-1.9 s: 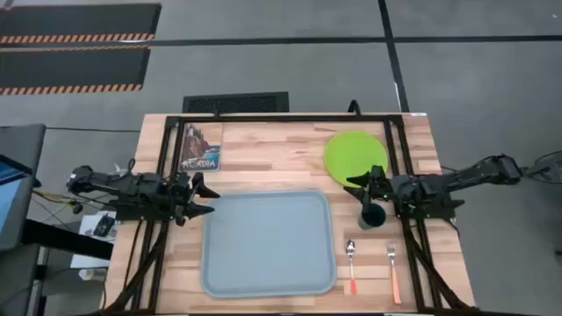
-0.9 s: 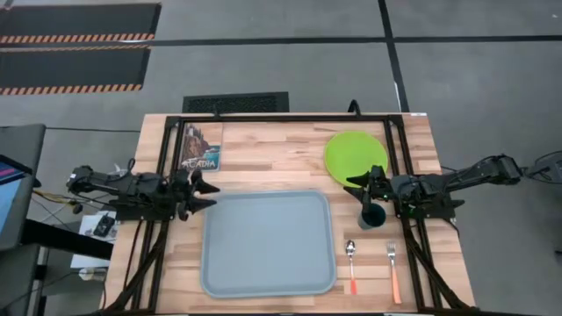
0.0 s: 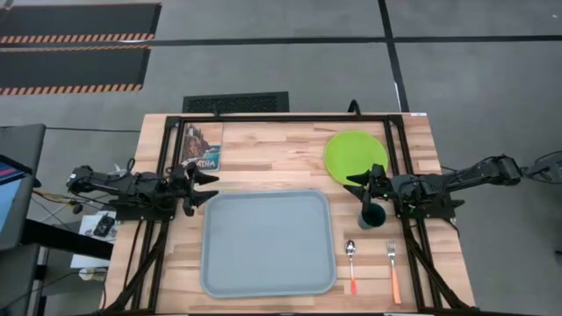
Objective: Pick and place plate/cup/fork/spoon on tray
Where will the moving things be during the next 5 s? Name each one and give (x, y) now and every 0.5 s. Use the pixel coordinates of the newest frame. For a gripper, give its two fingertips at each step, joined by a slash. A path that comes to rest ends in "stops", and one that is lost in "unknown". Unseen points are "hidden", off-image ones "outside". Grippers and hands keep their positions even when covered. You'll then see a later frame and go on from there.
dark teal cup: (371, 217) (371, 217) (371, 217) (371, 217) (371, 217) (371, 217) (371, 217) (371, 217) (371, 217) (368, 216) (353, 201)
robot's left gripper: (219, 180)/(218, 192) (217, 174)/(216, 186) (212, 166)/(211, 175) (205, 157)/(201, 167) (226, 156)/(229, 171) (228, 152)/(232, 164) (234, 154)/(239, 165) stops
robot's right gripper: (343, 185)/(346, 177) (344, 179)/(348, 171) (346, 168)/(350, 160) (370, 167)/(367, 158) (377, 247)/(382, 243) (409, 230)/(416, 227) (383, 209)/(391, 206) (378, 212)/(393, 208) (375, 214)/(389, 211) (378, 212)/(380, 212) (363, 200)/(364, 200)

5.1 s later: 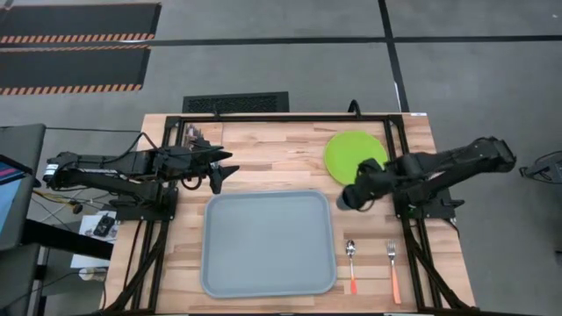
dark teal cup: (350, 198) (308, 189) (292, 202) (301, 200) (292, 198) (259, 199) (255, 201) (253, 203) (251, 203) stops
robot's left gripper: (233, 155)/(239, 166) (232, 155)/(238, 166) (229, 157)/(236, 168) (228, 156)/(235, 166) (226, 156)/(234, 166) (215, 156)/(224, 165) stops
robot's right gripper: (357, 194)/(358, 194) (312, 184)/(312, 183) (294, 195)/(295, 195) (313, 192)/(313, 192) (296, 192)/(296, 192) (258, 192)/(258, 191) (258, 194)/(259, 193) (255, 197)/(256, 195) (252, 198)/(254, 194) (248, 198)/(252, 190) (268, 180)/(271, 171)

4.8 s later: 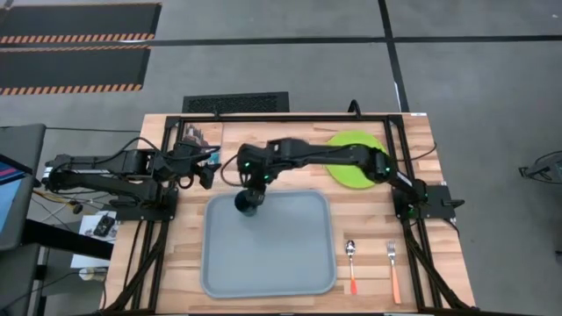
lime green plate: (356, 159) (356, 159) (356, 159) (356, 159) (356, 159) (358, 157) (361, 155) (364, 153) (359, 155) (349, 151) (323, 152)
robot's right gripper: (249, 190)/(253, 181) (312, 151)/(318, 142) (351, 166)/(358, 160) (325, 191)/(330, 183) (325, 189)/(333, 177) (336, 187)/(344, 176) (343, 185)/(349, 177) (349, 178)/(349, 177) (343, 176)/(343, 176) (334, 165)/(334, 165) (318, 169)/(318, 169)

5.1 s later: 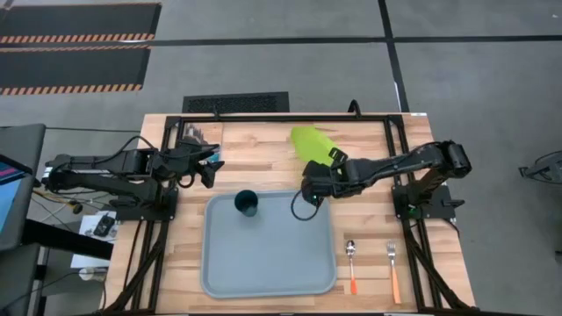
lime green plate: (318, 153) (313, 180) (307, 207) (289, 227) (268, 245) (250, 259) (248, 253) (247, 247) (246, 251) stops
robot's right gripper: (315, 171)/(315, 171) (308, 189)/(308, 189) (322, 232)/(322, 232) (327, 274)/(327, 274) (297, 278)/(297, 278) (279, 273)/(279, 273) (271, 264)/(271, 264) (270, 265)/(268, 262) (274, 271)/(268, 263) (302, 265)/(301, 252) (360, 282)/(365, 269)

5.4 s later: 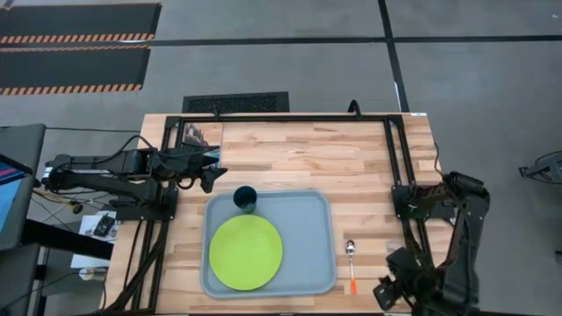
orange-handled spoon: (352, 266) (352, 266) (352, 266) (353, 266) (355, 265) (357, 264) (348, 260) (325, 247) (318, 244) stops
robot's right gripper: (379, 277)/(391, 269) (357, 259)/(369, 253) (348, 261)/(358, 257) (348, 265)/(359, 261) (352, 263)/(357, 261) (356, 261)/(356, 261) (349, 258)/(349, 258) (315, 241)/(315, 241) (315, 245)/(315, 245) (319, 240)/(320, 239) (318, 241)/(322, 239)

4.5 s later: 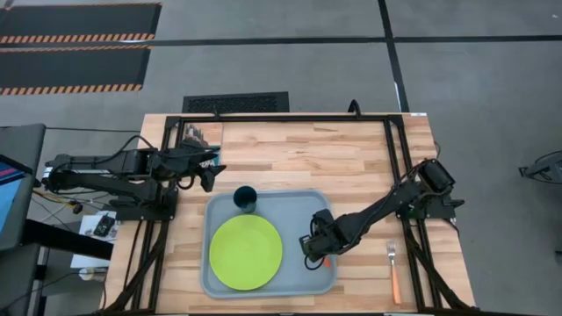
robot's right gripper: (319, 240)/(320, 239) (318, 241)/(322, 239) (306, 225)/(312, 220) (300, 227)/(307, 222) (303, 230)/(308, 225) (309, 229)/(315, 224) (371, 262)/(384, 256) (391, 270)/(404, 266) (395, 272)/(396, 271) (376, 259)/(378, 258) (368, 257)/(376, 255)

